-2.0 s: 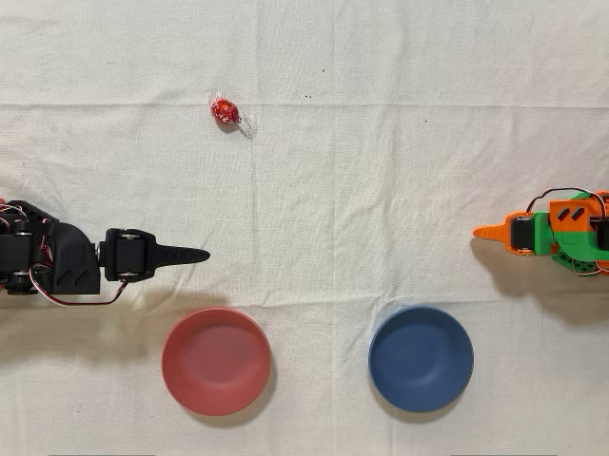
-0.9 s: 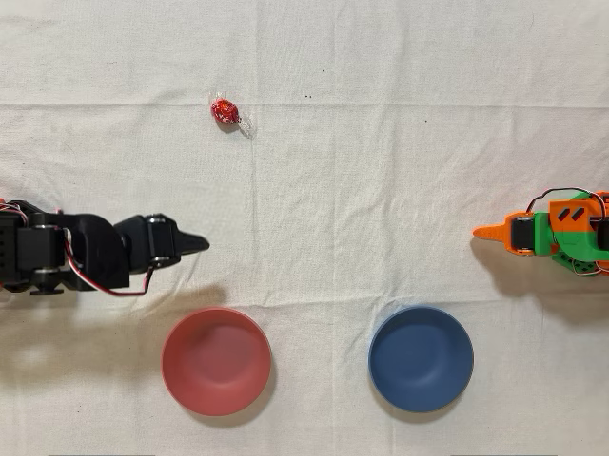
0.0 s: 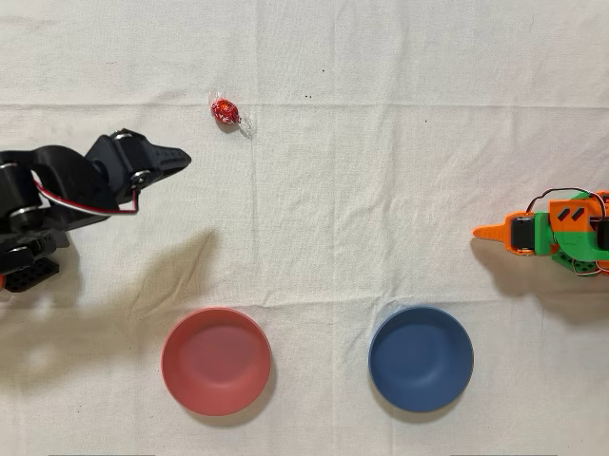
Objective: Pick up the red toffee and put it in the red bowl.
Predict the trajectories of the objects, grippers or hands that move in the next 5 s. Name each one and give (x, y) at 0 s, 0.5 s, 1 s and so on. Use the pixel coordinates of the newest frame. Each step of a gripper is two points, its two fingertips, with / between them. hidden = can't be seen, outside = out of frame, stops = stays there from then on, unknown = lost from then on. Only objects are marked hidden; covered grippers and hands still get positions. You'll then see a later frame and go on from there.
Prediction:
gripper: (189, 161)/(189, 161) (188, 127)/(191, 124) (201, 119)/(202, 118) (210, 122)/(210, 122) (207, 112)/(210, 109) (208, 95)/(218, 81) (214, 99)/(230, 76) (222, 106)/(241, 79) (222, 118)/(242, 92) stops

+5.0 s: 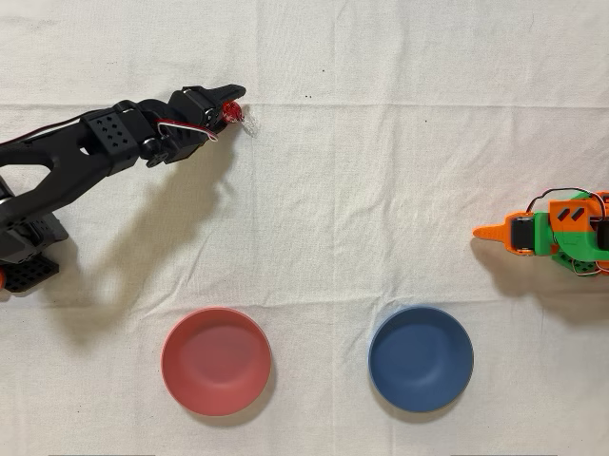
red wrapped toffee: (232, 112) (233, 112) (229, 112) (210, 121) (202, 133) (217, 184) (232, 235) (239, 294) (234, 361) (223, 398) (222, 385)
gripper: (226, 120)/(243, 93) (227, 119)/(239, 102) (222, 120)/(232, 105) (210, 123)/(219, 108) (200, 130)/(209, 116) (213, 158)/(224, 145) (234, 225)/(247, 213) (238, 295)/(252, 287) (230, 362)/(245, 358) (216, 404)/(231, 403) (213, 393)/(229, 393)

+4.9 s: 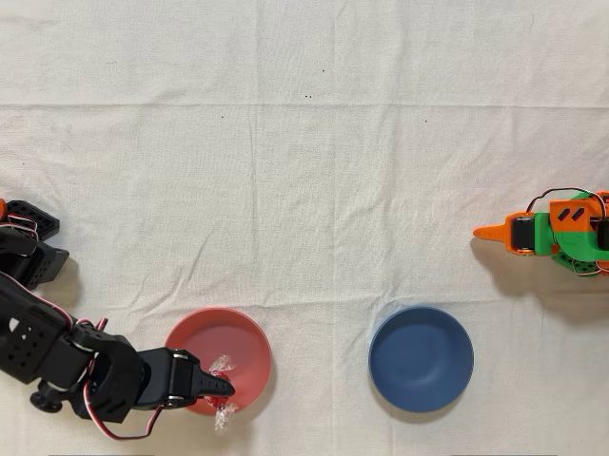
red wrapped toffee: (219, 390) (236, 361) (245, 345) stops
gripper: (214, 395)/(229, 395) (213, 389)/(228, 389) (211, 387)/(249, 387) (215, 379)/(245, 379) (227, 301)/(227, 301) (202, 250)/(202, 250) (188, 242)/(188, 241) (176, 241)/(176, 241) (169, 242)/(169, 242) stops

